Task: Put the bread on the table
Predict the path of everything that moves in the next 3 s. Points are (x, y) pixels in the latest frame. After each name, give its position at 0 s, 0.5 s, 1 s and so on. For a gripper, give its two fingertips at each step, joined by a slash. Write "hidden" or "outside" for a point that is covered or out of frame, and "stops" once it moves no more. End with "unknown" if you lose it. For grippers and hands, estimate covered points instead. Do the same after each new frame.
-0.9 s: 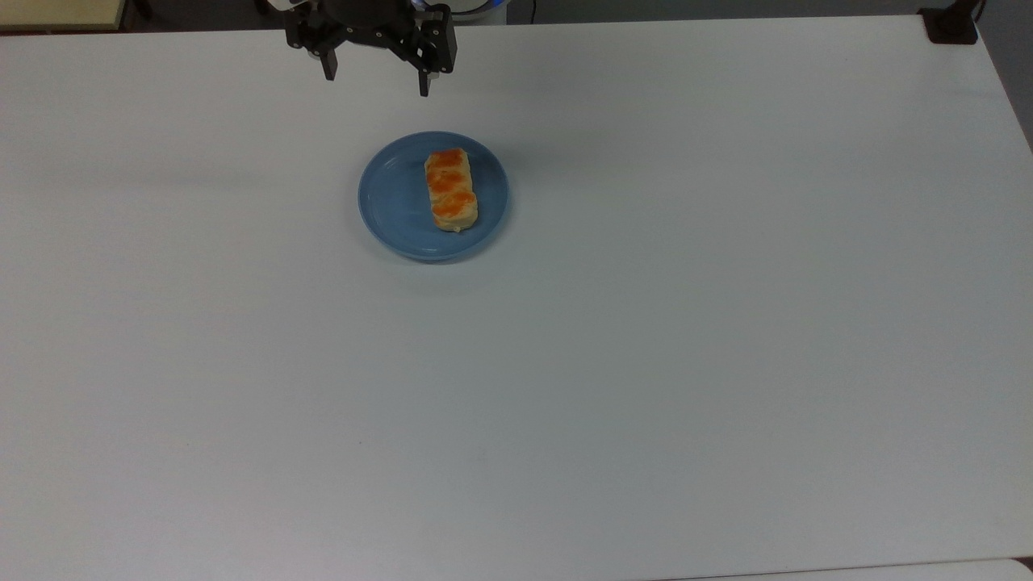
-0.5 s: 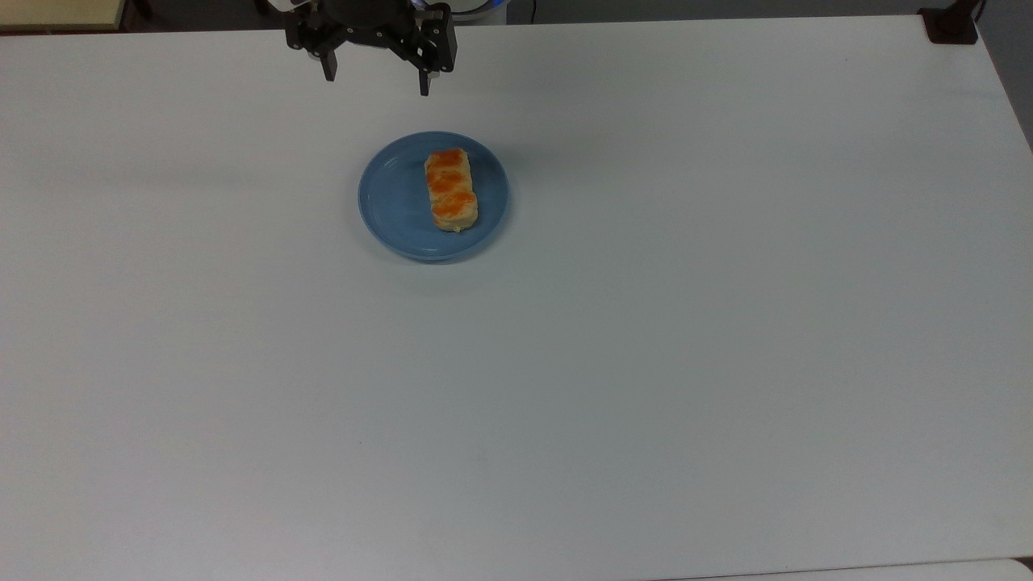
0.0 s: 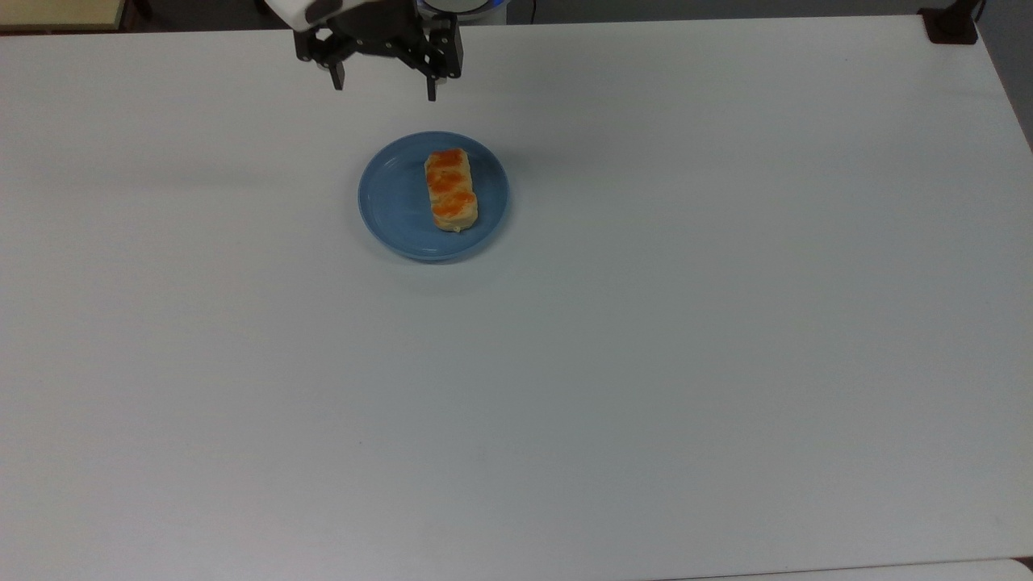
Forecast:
golden bread loaf: (450, 189) (450, 189) (450, 189) (460, 185) (572, 143) (621, 163) (636, 169)
black robot gripper: (339, 89)/(433, 100) (391, 144)/(472, 147) (413, 180)/(481, 182) (436, 181)/(481, 178) (548, 145)/(594, 135) (591, 162)/(644, 154) (586, 153)/(654, 150)

